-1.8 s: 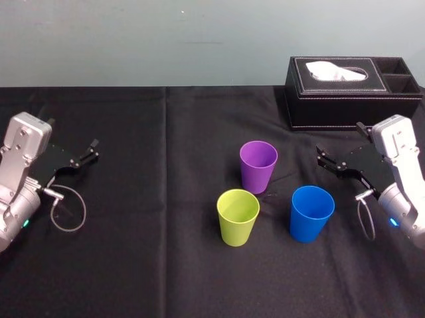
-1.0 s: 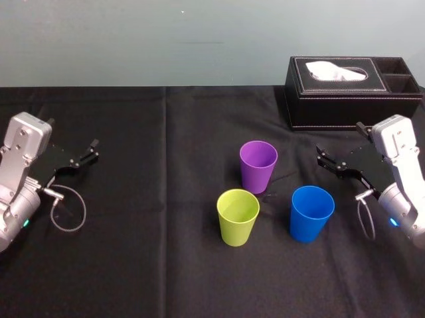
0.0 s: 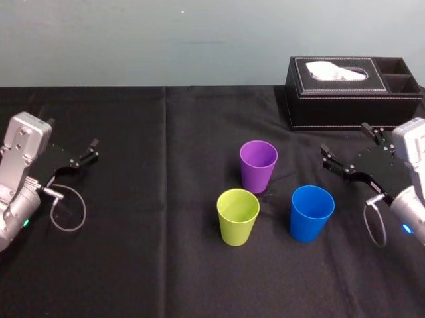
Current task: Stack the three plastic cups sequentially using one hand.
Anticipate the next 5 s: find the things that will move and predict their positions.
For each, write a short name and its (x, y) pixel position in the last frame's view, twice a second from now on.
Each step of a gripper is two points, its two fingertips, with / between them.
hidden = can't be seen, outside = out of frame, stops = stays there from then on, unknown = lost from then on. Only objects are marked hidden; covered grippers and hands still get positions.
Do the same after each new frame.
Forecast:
blue plastic cup: (311, 213) (311, 213) (311, 213) (311, 213) (311, 213) (311, 213) (310, 214) (309, 214) (310, 213) (324, 201) (337, 184)
robot's right gripper: (324, 147)/(362, 128) (344, 168)/(379, 147) (335, 216)/(362, 188) (320, 230)/(345, 201) (304, 231)/(327, 202) (295, 225)/(317, 196) (294, 224)/(314, 197) (296, 221)/(313, 199) (297, 220)/(313, 199) (312, 203)/(330, 184) (329, 189)/(349, 169)

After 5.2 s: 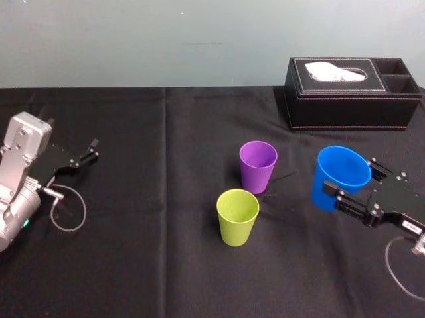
blue plastic cup: (339, 178) (313, 154) (289, 139) (272, 134) (266, 136) (263, 138) (259, 154) (258, 161) stops
robot's right gripper: (323, 182)/(344, 161) (297, 158)/(318, 138) (272, 141)/(293, 122) (257, 136)/(277, 119) (252, 138)/(271, 121) (250, 140)/(269, 123) (247, 143)/(273, 119) (247, 143)/(273, 119) (263, 149)/(289, 124) (264, 205)/(287, 176) (258, 232)/(279, 201)

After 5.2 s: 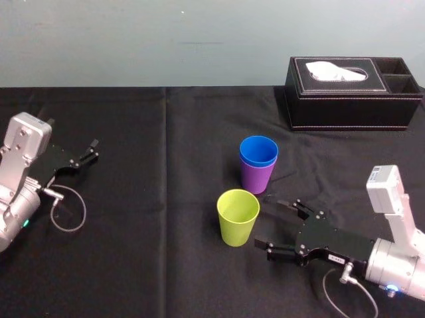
green plastic cup: (238, 217) (238, 217) (238, 217) (238, 217) (237, 217) (237, 217) (253, 206) (282, 182) (290, 148) (278, 131) (271, 131)
robot's right gripper: (255, 238)/(275, 206) (243, 235)/(263, 204) (231, 229)/(251, 198) (222, 229)/(242, 198) (224, 225)/(239, 201) (224, 225)/(239, 202) (234, 216)/(251, 194) (269, 188)/(289, 166) (273, 151)/(295, 131) (260, 133)/(281, 114) (254, 129)/(274, 112)

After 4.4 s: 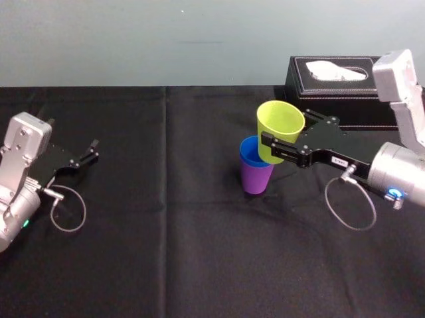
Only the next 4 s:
green plastic cup: (279, 131) (272, 131) (266, 131) (262, 134) (262, 135) (260, 146) (258, 157) stops
robot's right gripper: (262, 135)/(283, 116) (255, 129)/(275, 111) (250, 131)/(269, 114) (247, 140)/(266, 123) (247, 139)/(266, 122) (245, 142)/(270, 119) (254, 135)/(281, 113) (315, 121)/(348, 102) (345, 135)/(379, 120)

